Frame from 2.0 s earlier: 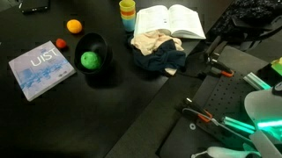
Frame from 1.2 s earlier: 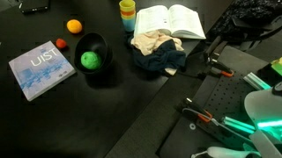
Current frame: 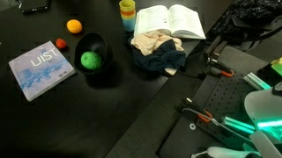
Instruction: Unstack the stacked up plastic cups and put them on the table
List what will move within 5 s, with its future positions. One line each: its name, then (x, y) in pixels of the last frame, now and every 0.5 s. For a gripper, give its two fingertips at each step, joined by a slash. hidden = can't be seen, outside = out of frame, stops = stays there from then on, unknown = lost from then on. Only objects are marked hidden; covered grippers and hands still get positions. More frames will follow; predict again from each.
yellow plastic cup: (128, 10) (128, 10) (128, 10) hidden hidden hidden hidden (101, 21) (104, 28) stops
orange plastic cup: (128, 14) (128, 14) (128, 14) (126, 11) (123, 5) hidden (101, 6) (103, 22) (105, 32) stops
black robot gripper: outside outside (129, 6)/(137, 7) outside outside outside outside (107, 16)/(109, 17) (109, 23)/(112, 24) (105, 25)/(116, 23) (109, 23)/(112, 24)

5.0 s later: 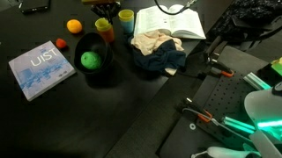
yellow plastic cup: (104, 28) (99, 15) (100, 4) (104, 3) (109, 13) (110, 18) stops
black robot gripper: (109, 23)/(112, 24) (105, 8)/(108, 9) outside outside (114, 9)/(116, 10) (112, 13)/(118, 12) (106, 5)/(121, 4) outside outside outside outside

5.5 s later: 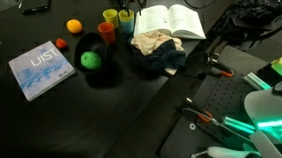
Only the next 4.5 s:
yellow plastic cup: (126, 20) (126, 20) (122, 19) (117, 11) (117, 5) (125, 0) (129, 3) (128, 10) (127, 15) (128, 16)
blue plastic cup: (127, 24) (127, 24) (124, 25) (121, 26) stops
black robot gripper: (129, 16)/(141, 15) (131, 16)/(135, 16) (128, 14)/(130, 14) (123, 5)/(125, 6) (122, 0)/(125, 0) outside outside (133, 7)/(135, 7) (132, 11)/(134, 11) (124, 6)/(136, 6)

